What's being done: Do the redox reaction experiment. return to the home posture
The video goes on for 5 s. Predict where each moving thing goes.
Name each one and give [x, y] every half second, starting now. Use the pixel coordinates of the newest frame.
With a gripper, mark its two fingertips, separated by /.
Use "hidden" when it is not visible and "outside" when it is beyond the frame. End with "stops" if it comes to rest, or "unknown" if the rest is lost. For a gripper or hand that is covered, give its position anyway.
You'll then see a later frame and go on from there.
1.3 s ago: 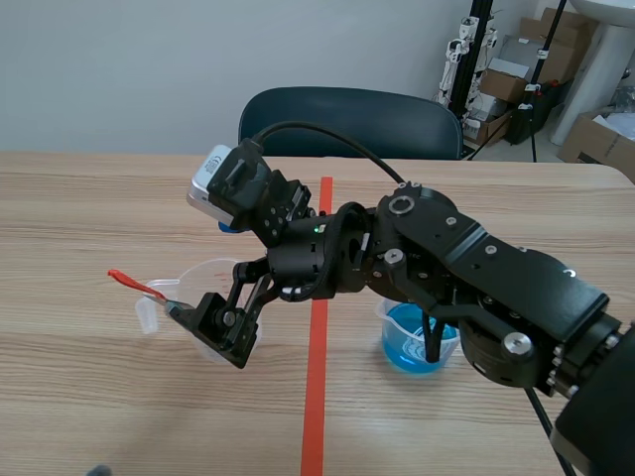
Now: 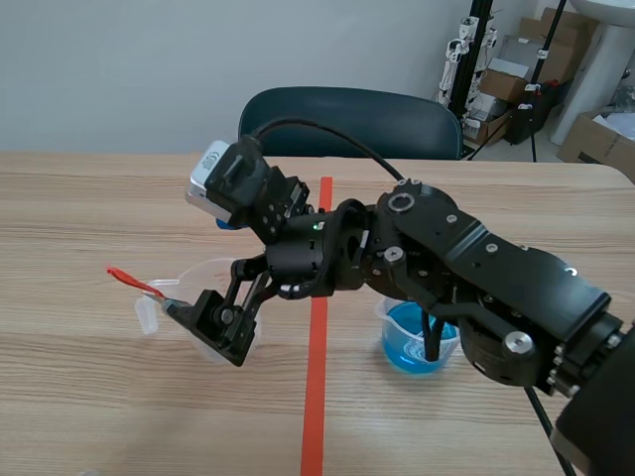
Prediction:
red-handled metal spatula: [169, 302] [161, 306] stops
robot's left gripper: outside outside outside outside [14, 89]/[84, 175] [65, 111]/[125, 192] [76, 119]/[138, 195] [64, 133]/[131, 208] [25, 145]/[94, 224] outside/[64, 232] outside/[64, 231]
robot's right gripper: [166, 314]/[213, 232] [92, 262]/[158, 167] [77, 197]/[156, 81] [248, 102]/[338, 9] [413, 129]/[509, 54] [485, 146]/[596, 58] [480, 220]/[586, 130] [491, 232]/[597, 142] stops

